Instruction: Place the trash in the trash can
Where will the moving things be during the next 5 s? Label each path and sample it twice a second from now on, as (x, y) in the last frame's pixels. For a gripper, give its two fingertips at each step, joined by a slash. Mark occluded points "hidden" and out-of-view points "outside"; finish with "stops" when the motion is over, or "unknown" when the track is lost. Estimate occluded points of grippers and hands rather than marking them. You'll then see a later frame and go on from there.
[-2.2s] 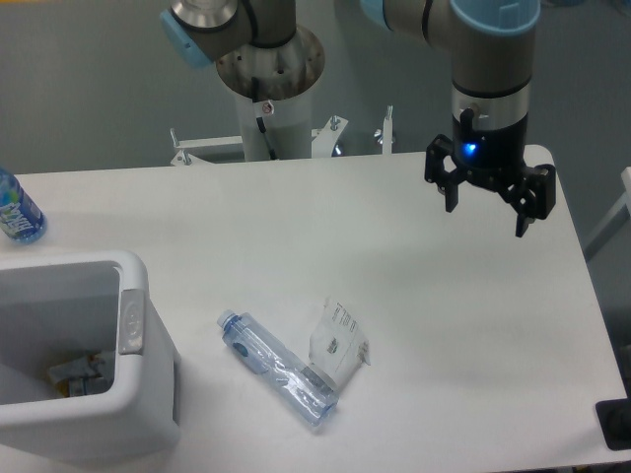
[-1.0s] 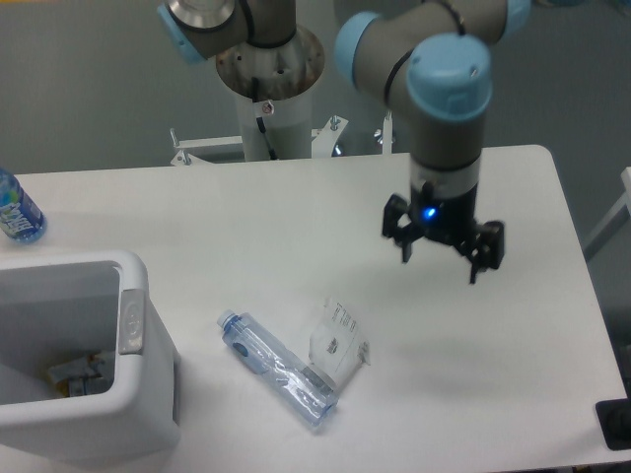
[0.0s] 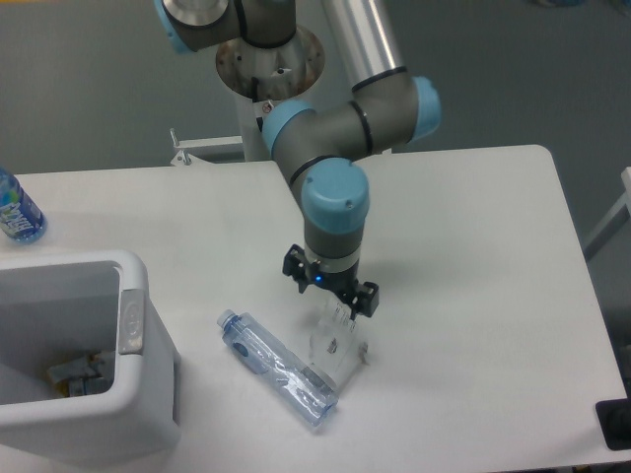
white plastic wrapper: (338, 345) (338, 345) (340, 349) (342, 352) (341, 346) (339, 340) (160, 302) (49, 300) (48, 341) (64, 375) (63, 375)
gripper: (357, 311)/(309, 287) (337, 331)/(291, 309) (330, 342)/(314, 335) (350, 339)/(350, 339) (384, 320)/(384, 320) (372, 320)/(372, 320) (182, 259)/(182, 259) (53, 252)/(53, 252) (13, 287)/(6, 283) (53, 290)/outside (322, 330)/(246, 331)

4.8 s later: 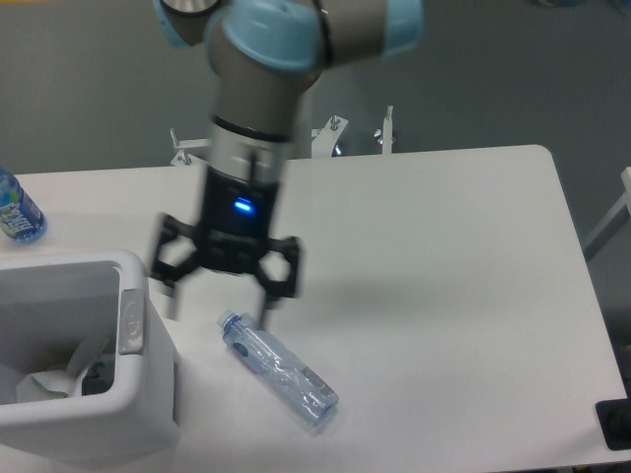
gripper: (251, 319)/(170, 307) (381, 341)/(314, 353) (392, 359)/(330, 375) (340, 404)/(279, 415) (340, 405)/(281, 419) (347, 392)/(294, 413) (348, 387)/(301, 416) (335, 390)/(292, 416) (329, 392)/(296, 412) (331, 397)/(296, 416) (324, 400)/(285, 413)

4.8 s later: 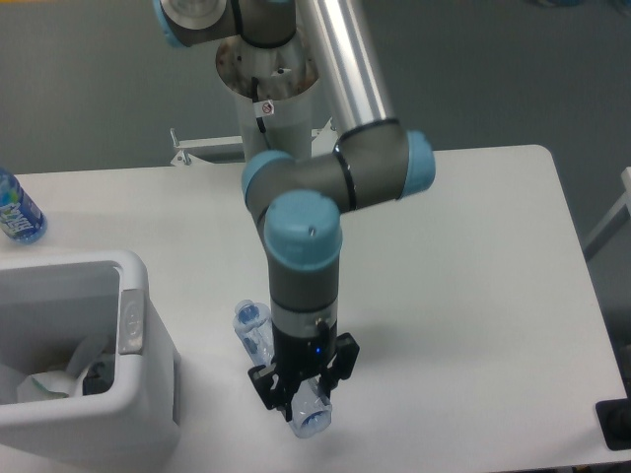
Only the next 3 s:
clear empty plastic bottle: (282, 370) (251, 374) (175, 347) (69, 347) (53, 357) (65, 367) (76, 377)
gripper: (320, 397)/(285, 411) (303, 399)/(253, 407) (226, 362)/(164, 356) (92, 348)/(23, 333) (33, 380)/outside (161, 365)/(58, 347) (364, 328)/(271, 331)

